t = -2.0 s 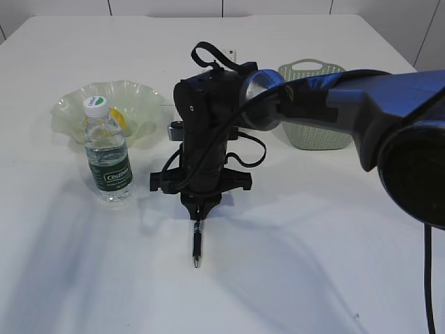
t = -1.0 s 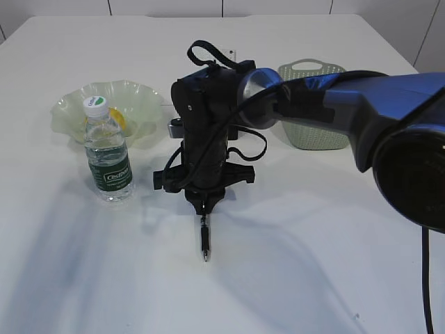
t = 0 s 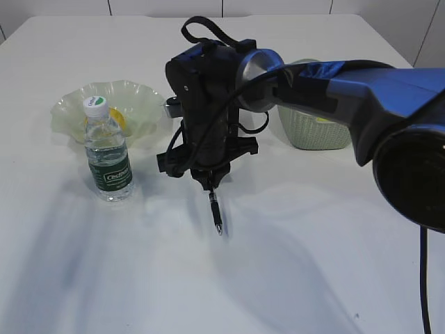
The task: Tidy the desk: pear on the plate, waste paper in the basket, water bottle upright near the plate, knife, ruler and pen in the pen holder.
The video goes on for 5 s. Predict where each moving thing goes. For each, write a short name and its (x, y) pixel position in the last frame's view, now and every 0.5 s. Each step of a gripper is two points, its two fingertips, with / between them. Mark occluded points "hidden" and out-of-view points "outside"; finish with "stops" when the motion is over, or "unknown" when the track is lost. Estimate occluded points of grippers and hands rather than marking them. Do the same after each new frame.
black pen: (212, 193) (211, 188) (209, 176) (213, 165) (217, 145) (220, 123) (222, 102) (225, 82) (226, 64) (233, 49) (227, 45)
robot's right gripper: (208, 183)/(213, 182) (207, 179)/(212, 178) (204, 166)/(209, 165) (206, 156)/(211, 154) (212, 132)/(217, 131) (222, 119)/(227, 117) (223, 96)/(227, 95) (218, 64)/(223, 63) (237, 38)/(241, 37) (231, 28)/(235, 28) (225, 26)/(230, 26)

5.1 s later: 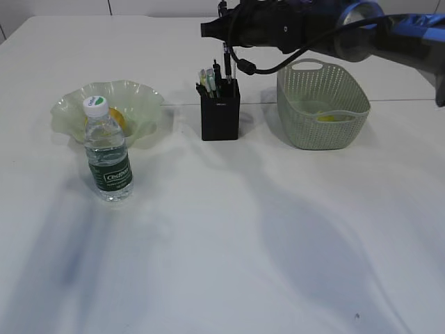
black pen: (226, 44) (224, 47) (222, 64) (222, 69) (222, 70) (222, 71) (221, 74) (221, 74) (222, 76) (223, 97) (223, 98)
robot's right gripper: (225, 28)/(229, 28) (221, 33)/(225, 33) (220, 50)/(224, 50) (219, 55)/(223, 54) (220, 58)/(224, 57) (220, 59)/(224, 58) (219, 61)/(223, 60) (219, 61)/(223, 60) (219, 64)/(225, 63) (218, 68)/(228, 66) (219, 66)/(229, 63)

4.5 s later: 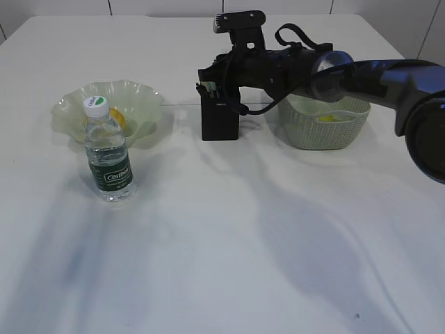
robot's right gripper: (218, 68)/(228, 66) (219, 65)/(230, 63) (219, 53)/(230, 51) (230, 41)/(241, 38) (240, 32)/(253, 29) (243, 34)/(258, 31) (251, 3)/outside outside outside outside outside

